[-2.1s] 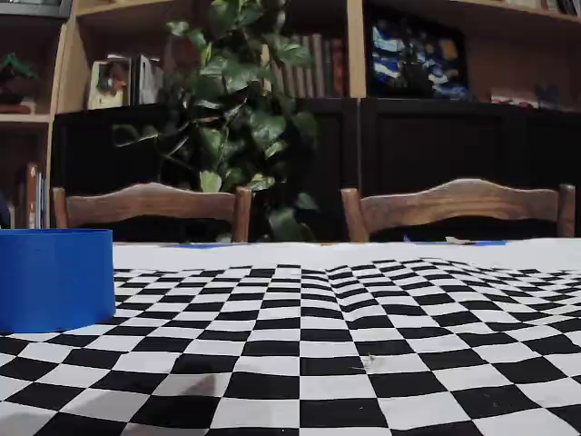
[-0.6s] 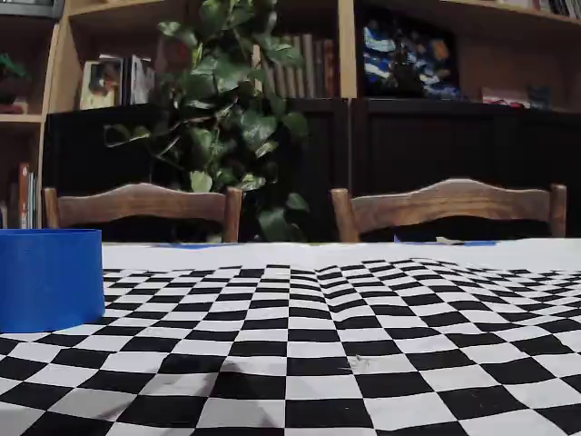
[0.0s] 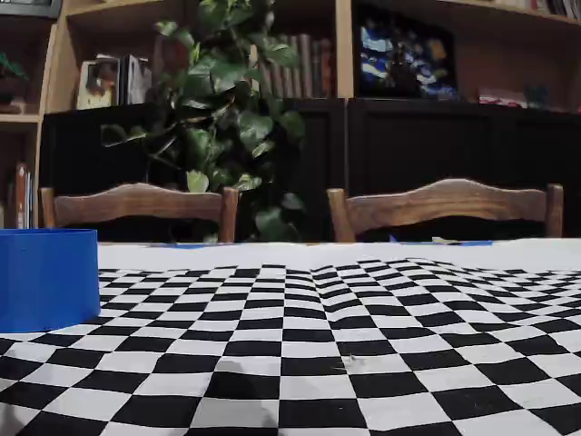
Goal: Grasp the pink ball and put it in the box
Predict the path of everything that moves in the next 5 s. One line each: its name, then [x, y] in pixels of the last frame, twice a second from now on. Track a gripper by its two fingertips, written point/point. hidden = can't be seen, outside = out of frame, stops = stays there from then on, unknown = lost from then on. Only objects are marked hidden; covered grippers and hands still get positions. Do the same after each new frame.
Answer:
pink faceted ball: hidden hidden hidden hidden hidden [488, 305] [421, 307] [354, 308] [318, 309] [303, 309] [288, 310]

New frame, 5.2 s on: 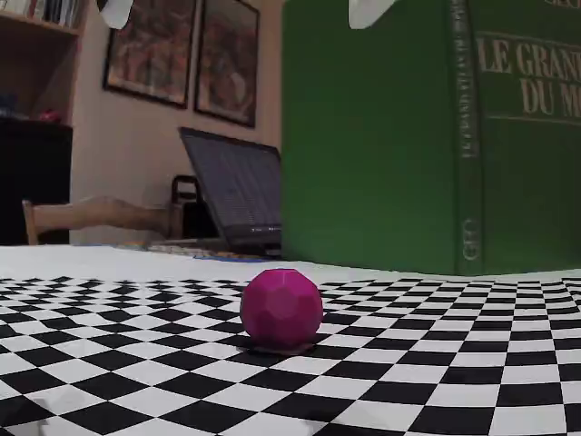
pink faceted ball: [281, 310] [281, 310] [281, 310] [281, 310] [278, 309] [275, 309] [272, 309] [268, 308] stops
white robot gripper: [116, 26]/[357, 26] [121, 49]/[356, 51] [127, 71]/[354, 75] [132, 94]/[353, 99] [138, 120]/[352, 127] [144, 146]/[351, 154] [148, 175]/[351, 184] [151, 203]/[351, 213] [154, 232]/[351, 243] [161, 238]/[349, 248] [167, 242]/[347, 252]

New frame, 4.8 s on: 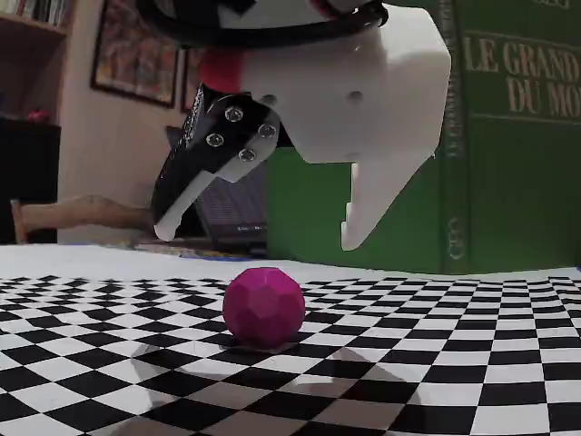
pink faceted ball: [264, 308] [264, 308] [264, 308] [264, 308] [264, 308] [264, 308] [264, 308] [268, 308] [271, 308] [290, 306] [305, 301]
white robot gripper: [166, 238]/[348, 248] [169, 248]/[347, 258] [172, 259]/[347, 269] [174, 264]/[346, 274] [175, 271]/[345, 281] [175, 285]/[346, 295] [174, 299]/[347, 309] [175, 300]/[346, 310] [175, 301]/[346, 312] [221, 306]/[346, 311] [257, 307]/[346, 306]

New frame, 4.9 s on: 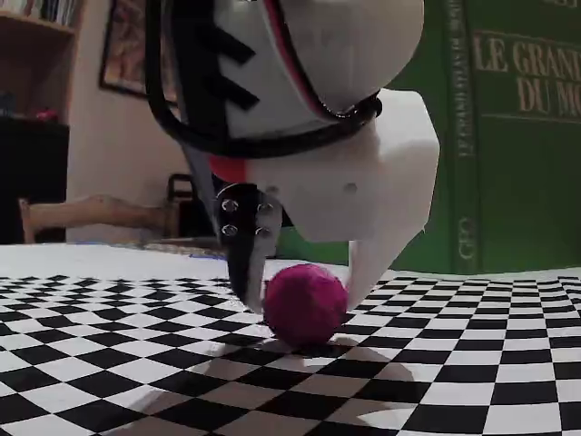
pink faceted ball: [305, 305] [305, 287] [306, 268] [305, 231] [305, 186] [304, 132] [303, 98] [303, 64] [302, 38] [301, 24] [301, 9]
white robot gripper: [257, 311]/[346, 310] [258, 293]/[347, 291] [259, 275]/[348, 273] [260, 238]/[348, 235] [260, 195]/[347, 191] [260, 142]/[346, 138] [259, 109]/[346, 105] [258, 75]/[345, 72] [256, 50]/[345, 46] [255, 37]/[346, 33] [253, 23]/[346, 19]

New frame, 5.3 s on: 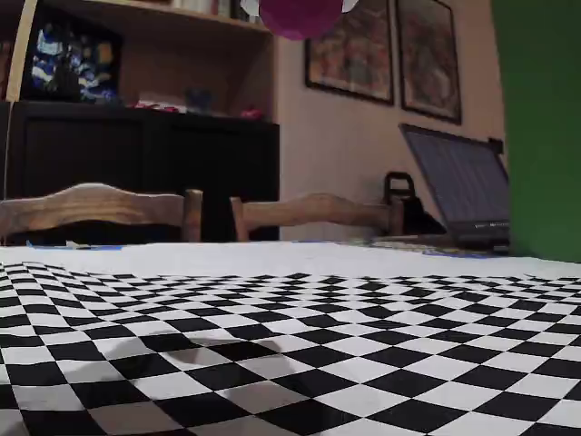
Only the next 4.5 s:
pink faceted ball: [300, 1] [302, 0] [303, 1] [304, 3] [304, 5] [304, 15] [304, 33] [304, 52] [303, 71] [303, 85]
white robot gripper: [252, 15]/[347, 11] [255, 9]/[348, 5] [255, 12]/[350, 8] [255, 17]/[351, 13] [254, 20]/[351, 16] [254, 31]/[351, 26] [254, 48]/[351, 44] [254, 67]/[351, 63] [253, 85]/[350, 82] [254, 100]/[350, 95]

